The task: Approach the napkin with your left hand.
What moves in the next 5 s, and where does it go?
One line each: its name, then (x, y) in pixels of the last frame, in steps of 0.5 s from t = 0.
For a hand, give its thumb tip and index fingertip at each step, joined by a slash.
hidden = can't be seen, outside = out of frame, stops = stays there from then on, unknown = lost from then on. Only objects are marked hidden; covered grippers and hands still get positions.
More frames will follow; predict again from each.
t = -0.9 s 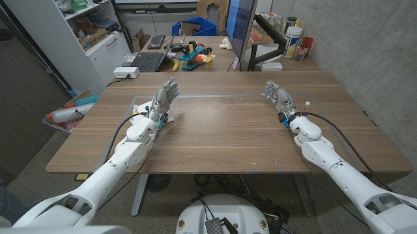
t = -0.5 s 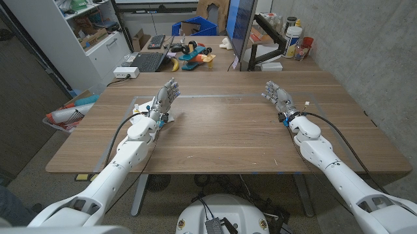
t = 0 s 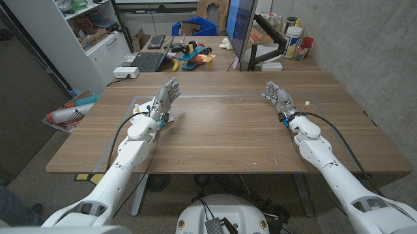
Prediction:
left robot hand: (174, 78)/(177, 83) (175, 77)/(177, 82) (174, 77)/(176, 81) (171, 78)/(173, 81) (170, 80)/(172, 83) (169, 82)/(170, 85) (169, 84)/(169, 86) (169, 86)/(167, 87) (167, 88)/(164, 87) (163, 90)/(160, 87) (161, 92)/(156, 88)

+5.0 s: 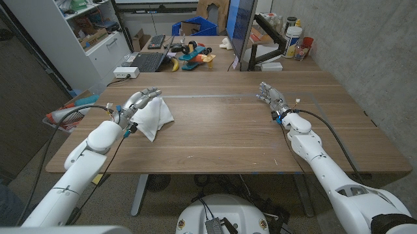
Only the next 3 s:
left robot hand: (161, 92)/(156, 88) (160, 92)/(154, 88) (159, 93)/(153, 87) (158, 94)/(150, 87) (156, 95)/(148, 87) (155, 97)/(146, 88) (156, 99)/(148, 90)

